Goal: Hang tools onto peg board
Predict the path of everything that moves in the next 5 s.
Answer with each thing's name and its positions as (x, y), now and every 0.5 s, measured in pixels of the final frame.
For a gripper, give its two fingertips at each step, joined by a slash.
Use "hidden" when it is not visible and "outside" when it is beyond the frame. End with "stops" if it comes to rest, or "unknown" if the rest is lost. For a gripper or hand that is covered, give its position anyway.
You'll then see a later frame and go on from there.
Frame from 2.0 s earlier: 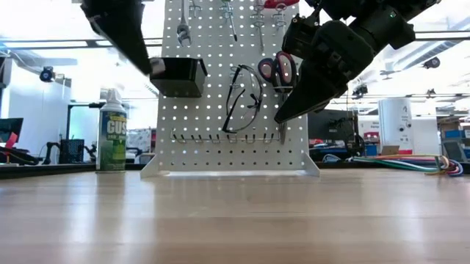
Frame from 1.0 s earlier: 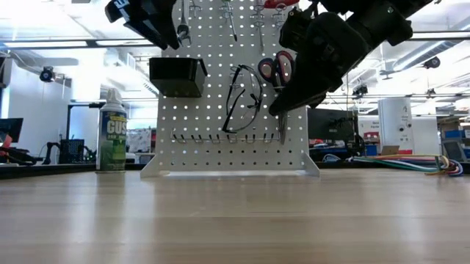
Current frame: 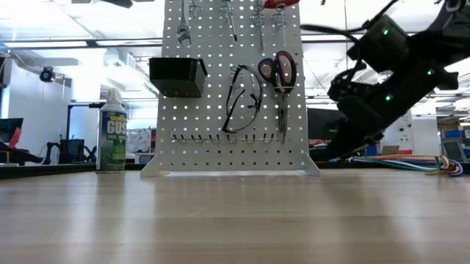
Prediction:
robot's left gripper: (132, 3)/outside (100, 48)/(105, 36) outside outside outside outside outside outside outside outside outside
robot's right gripper: (321, 159)/(322, 159) (316, 158)/(316, 158) (309, 147)/(309, 147) (302, 139)/(302, 140) (301, 139)/(301, 139) (290, 125)/(290, 125) (280, 110)/(280, 110) (286, 121)/(286, 121) (287, 126)/(287, 127) stops

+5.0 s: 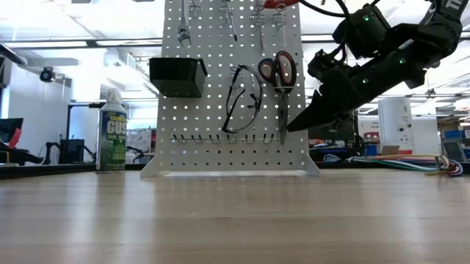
black and yellow tape measure: hidden hidden hidden (256, 147) (349, 160) (367, 163) stops
robot's left gripper: outside outside outside (88, 108)/(68, 137) (38, 116)/(39, 139) outside outside outside outside (123, 54)/(124, 53) (159, 24)/(160, 23)
robot's right gripper: (287, 129)/(287, 129) (287, 129)/(287, 130) (287, 132)/(287, 132) (284, 120)/(284, 120) (315, 113)/(315, 113) (321, 78)/(321, 78) (318, 75)/(318, 75) (319, 78)/(319, 78) (319, 78)/(319, 78) (319, 76)/(319, 76) (334, 98)/(334, 98)

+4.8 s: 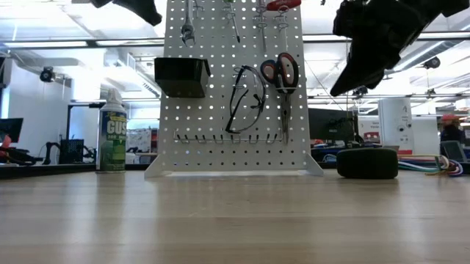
robot's left gripper: (155, 22)/(157, 21) (168, 35)/(176, 31) (135, 33)/(142, 25) (18, 45)/(23, 29) outside outside outside outside (51, 93)/(52, 91) (158, 34)/(160, 33) (168, 43)/(172, 41)
robot's right gripper: (332, 93)/(332, 93) (333, 96)/(332, 96) (331, 97)/(331, 97) (328, 99)/(328, 99) (327, 104)/(327, 104) (327, 108)/(327, 109) (323, 104)/(323, 104) (321, 100)/(321, 100) (323, 101)/(323, 101) (332, 110)/(332, 110) (329, 109)/(330, 109)

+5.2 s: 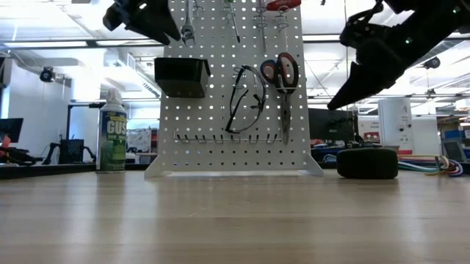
black and yellow tape measure: (367, 163) (367, 163) (367, 163) (369, 164) (383, 85) (324, 59) (264, 33) (238, 29) (241, 23) (270, 41) (262, 78)
robot's left gripper: (168, 41)/(177, 37) (159, 25)/(170, 22) (131, 21)/(138, 13) (132, 43)/(140, 40) (147, 28)/(154, 30) outside outside outside/(215, 17) outside/(214, 1) outside (151, 42)/(151, 43)
robot's right gripper: (328, 108)/(329, 108) (354, 142)/(363, 141) (358, 152)/(370, 155) (371, 188)/(383, 184) (373, 76)/(386, 120) (311, 38)/(317, 99) outside/(254, 55) outside/(244, 56) outside/(240, 43) outside/(270, 0) (261, 91)/(269, 114)

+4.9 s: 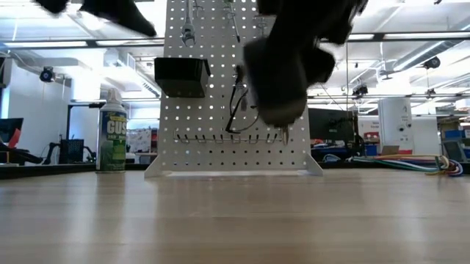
black and yellow tape measure: (275, 82) (211, 64) (201, 29) (192, 29) (182, 30) (173, 30) (176, 39) (173, 54) (175, 62) (172, 58) (169, 71)
robot's left gripper: (156, 30)/(156, 30) (110, 51)/(110, 52) (99, 97)/(99, 97) (86, 108)/(86, 108) (83, 110)/(83, 110) (86, 110)/(86, 110) (86, 111)/(86, 111) (86, 111)/(86, 111) (90, 113)/(90, 113) (120, 90)/(120, 90) (125, 105)/(125, 105)
robot's right gripper: (267, 61)/(273, 98) (191, 50)/(222, 82) (181, 13)/(212, 47) (158, 28)/(198, 54) (153, 27)/(193, 53) (158, 21)/(195, 46) (160, 33)/(198, 54) (157, 47)/(194, 69) (155, 55)/(196, 78) (152, 42)/(193, 67) (149, 46)/(193, 69)

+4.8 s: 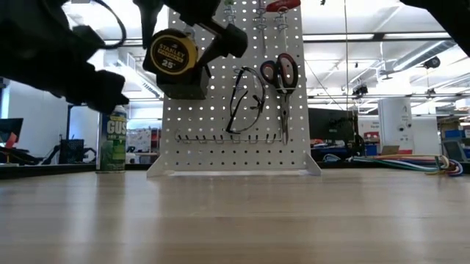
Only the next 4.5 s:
black and yellow tape measure: (170, 56) (167, 93) (163, 130) (160, 144) (155, 147) (152, 155) stops
robot's left gripper: (126, 97)/(126, 97) (123, 119)/(123, 119) (107, 142)/(107, 142) (105, 148)/(105, 148) (106, 147)/(106, 147) (106, 146)/(106, 146) (110, 141)/(110, 141) (110, 150)/(110, 150) (108, 155)/(108, 155) (108, 156)/(108, 156)
robot's right gripper: (151, 47)/(193, 71) (147, 45)/(194, 69) (136, 109)/(200, 129) (121, 147)/(192, 157) (113, 132)/(189, 151) (119, 119)/(193, 136) (160, 49)/(183, 68) (178, 63)/(166, 82) (164, 98)/(154, 110) (161, 117)/(157, 125)

